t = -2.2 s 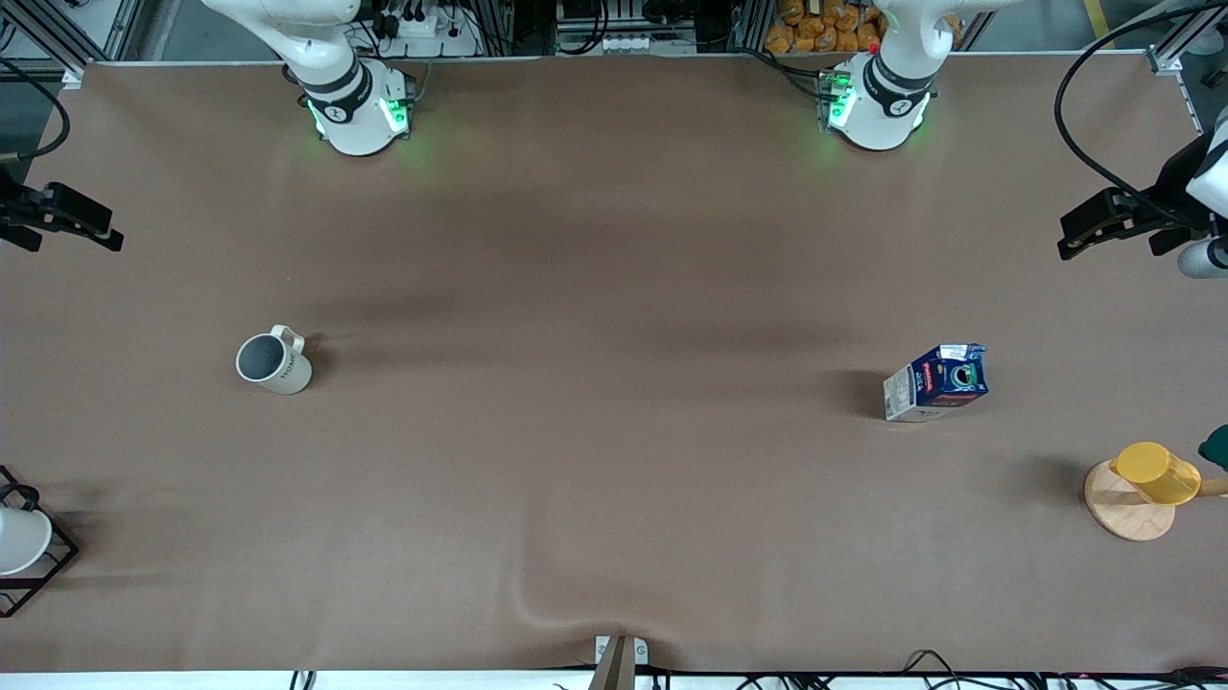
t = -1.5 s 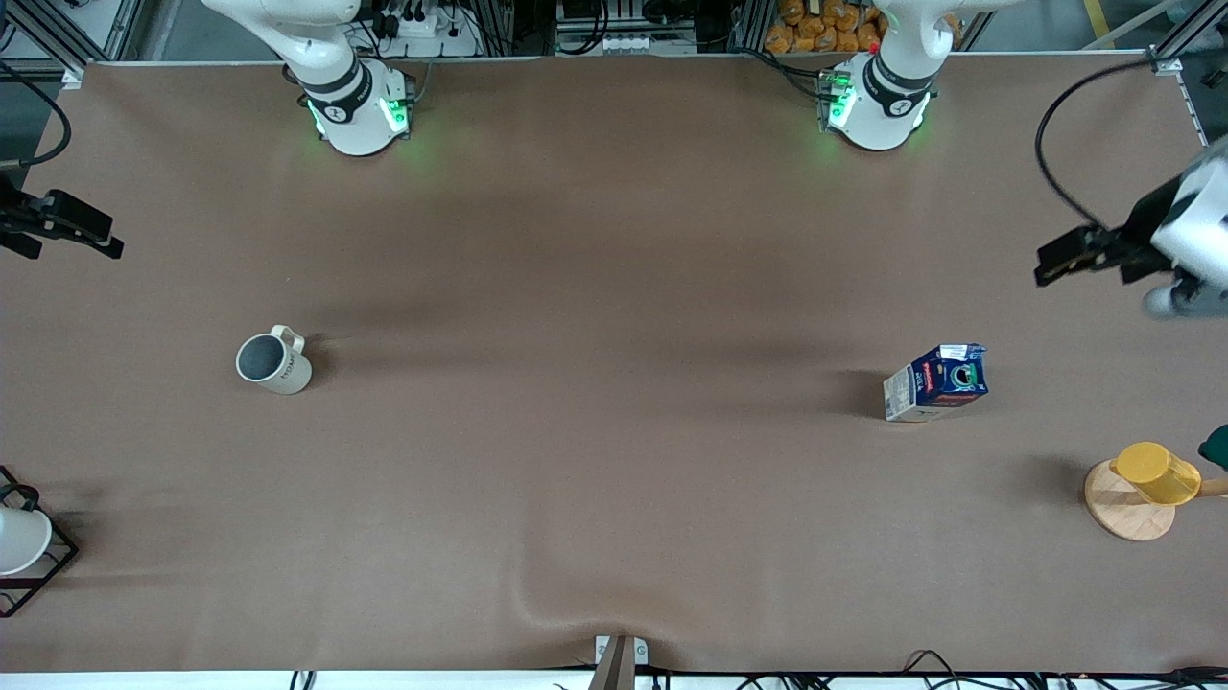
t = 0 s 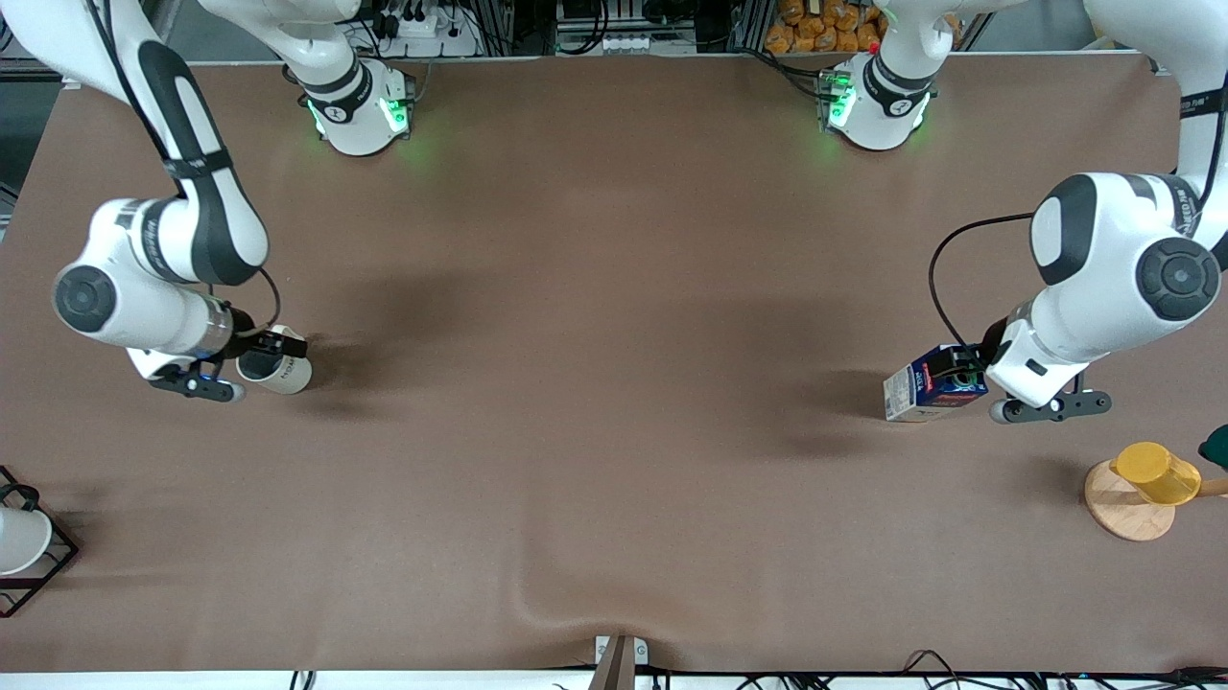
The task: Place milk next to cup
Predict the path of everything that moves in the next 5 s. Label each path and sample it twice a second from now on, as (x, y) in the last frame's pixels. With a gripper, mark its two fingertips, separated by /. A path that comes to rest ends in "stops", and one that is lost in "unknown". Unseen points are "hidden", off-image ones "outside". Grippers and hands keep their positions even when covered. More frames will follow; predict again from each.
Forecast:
white mug: (274, 360) (275, 360) (277, 358) (273, 359) (300, 361) (314, 364) (341, 363) (474, 339) (533, 363) (549, 366) (556, 364)
blue and white milk carton: (936, 381) (936, 381) (936, 381) (936, 381) (936, 381) (930, 381) (901, 376) (831, 366) (856, 373) (866, 367) (872, 358)
robot's left gripper: (935, 375)/(994, 368) (932, 378)/(991, 371) (928, 379)/(986, 371) (926, 377)/(984, 368) (930, 377)/(975, 370) (940, 378)/(969, 373) (899, 365)/(930, 363) (833, 349)/(865, 347) (867, 356)/(900, 352) (874, 349)/(908, 345) (880, 340)/(915, 336)
robot's right gripper: (250, 340)/(299, 350) (281, 349)/(297, 352) (283, 356)/(285, 356) (280, 355)/(282, 355) (307, 353)/(309, 353) (320, 354)/(322, 354) (338, 353)/(341, 353) (482, 326)/(484, 326) (555, 353)/(557, 353) (564, 355)/(566, 355) (543, 351)/(577, 354)

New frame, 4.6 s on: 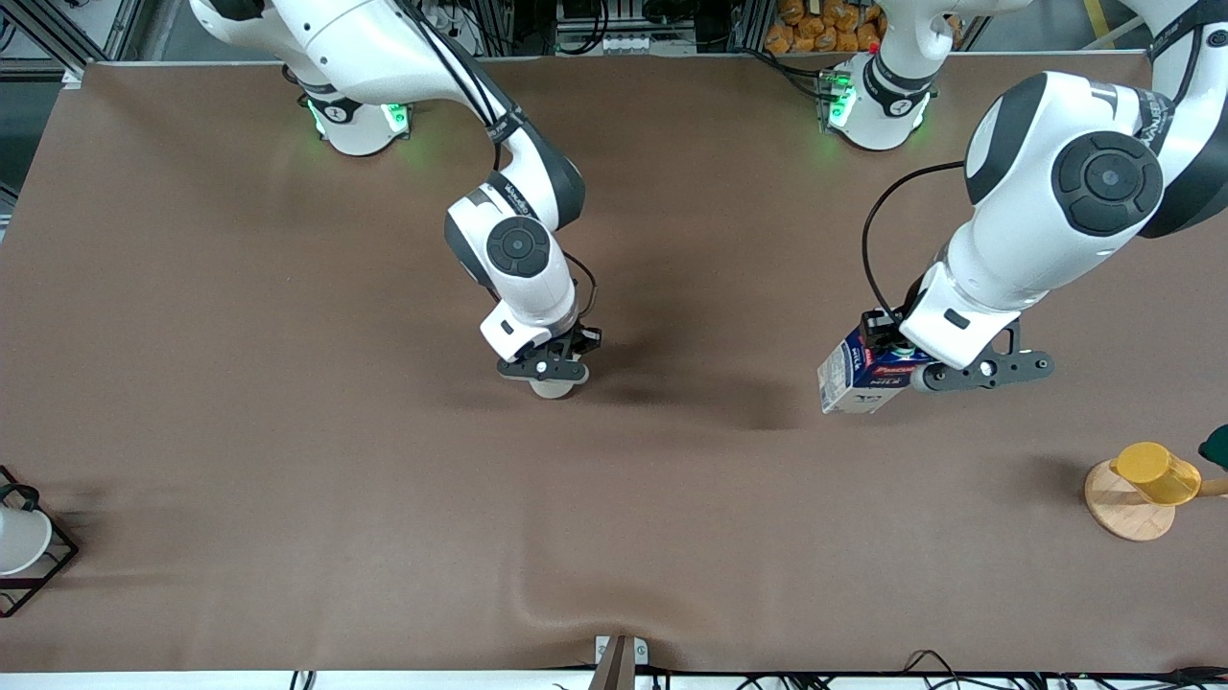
blue and white milk carton: (867, 366) (873, 357) (834, 339) (795, 321) (751, 300) (698, 276) (645, 253) (616, 261) (591, 274) (574, 285) (573, 290)
robot's left gripper: (875, 348)/(909, 344) (881, 339)/(915, 334) (849, 319)/(885, 318) (799, 291)/(834, 293) (760, 270)/(795, 273) (691, 243)/(724, 243) (629, 217)/(661, 215) (571, 225)/(602, 224) (561, 250)/(589, 249) (562, 262)/(590, 261) (561, 270)/(588, 268)
robot's right gripper: (565, 355)/(568, 355) (533, 349)/(573, 354) (413, 358)/(473, 368) (293, 357)/(359, 362) (203, 290)/(275, 290) (78, 233)/(156, 232) (23, 221)/(103, 223) (47, 250)/(126, 250) stops

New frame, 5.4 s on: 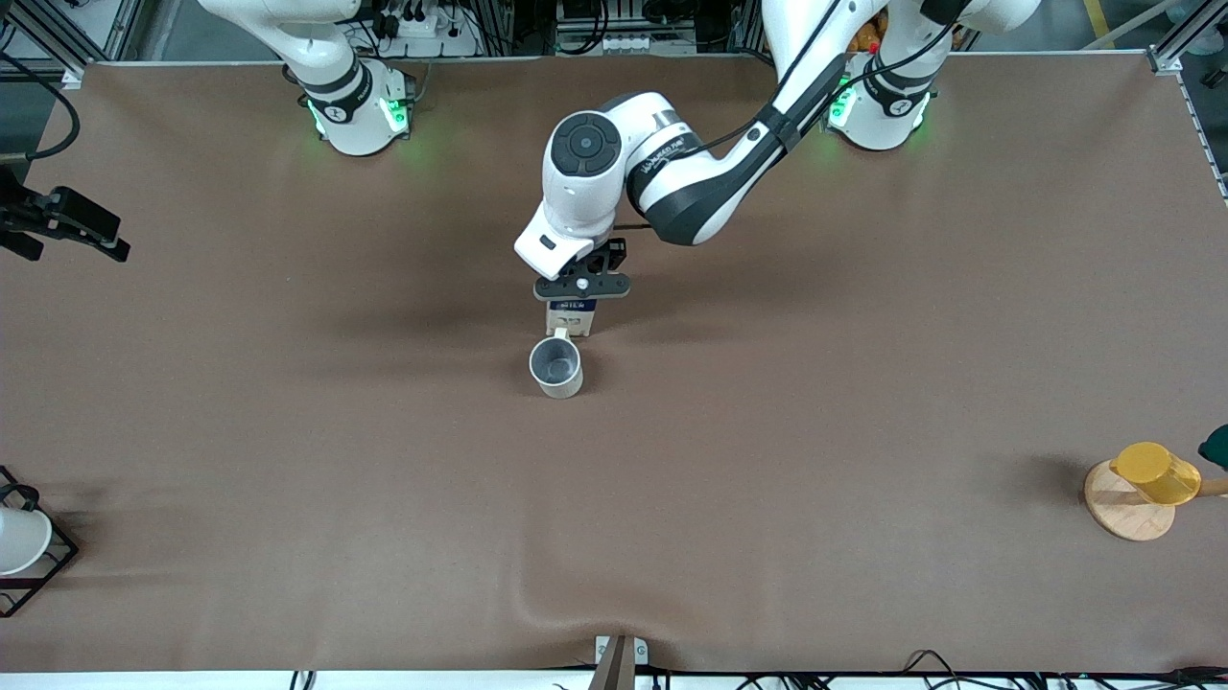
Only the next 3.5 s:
robot's left gripper: (555, 274)/(589, 273) (532, 264)/(591, 263) (663, 296)/(732, 286) (908, 324)/(985, 312) (999, 309)/(1078, 294) (1022, 288)/(1103, 275) (1050, 269)/(1134, 260) (1050, 269)/(1133, 260)
robot's right gripper: (44, 253)/(124, 254) (50, 254)/(131, 254) (52, 255)/(133, 255) (44, 256)/(125, 257) (52, 255)/(131, 255) (61, 255)/(140, 254) (67, 255)/(146, 253) (70, 258)/(147, 256)

